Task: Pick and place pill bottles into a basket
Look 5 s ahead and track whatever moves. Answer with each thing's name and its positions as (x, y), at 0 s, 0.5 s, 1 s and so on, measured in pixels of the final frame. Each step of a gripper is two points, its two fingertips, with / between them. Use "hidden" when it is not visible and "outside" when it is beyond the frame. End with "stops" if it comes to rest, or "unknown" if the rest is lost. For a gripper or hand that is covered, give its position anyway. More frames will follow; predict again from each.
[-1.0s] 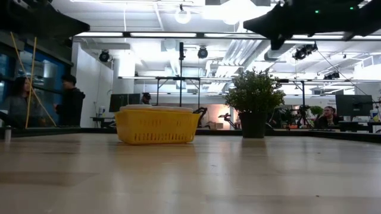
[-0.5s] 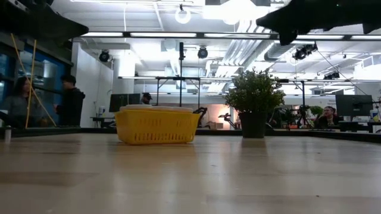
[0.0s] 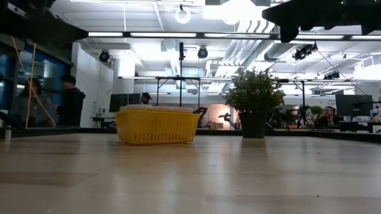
robot's left gripper: (87, 35)/(86, 34) (84, 28)/(83, 27) (84, 28)/(83, 27) (85, 36)/(84, 35) (86, 34)/(85, 33) (84, 30)/(83, 29) (88, 41)/(87, 40) (89, 40)/(87, 39) (89, 42)/(87, 40) stops
robot's right gripper: (261, 11)/(261, 11) (276, 22)/(276, 22) (281, 28)/(281, 28) (290, 29)/(290, 29) (306, 15)/(306, 15) (304, 30)/(304, 30) (301, 38)/(301, 38) (301, 37)/(301, 37) (301, 38)/(301, 38) (301, 43)/(301, 43) (301, 43)/(301, 43)

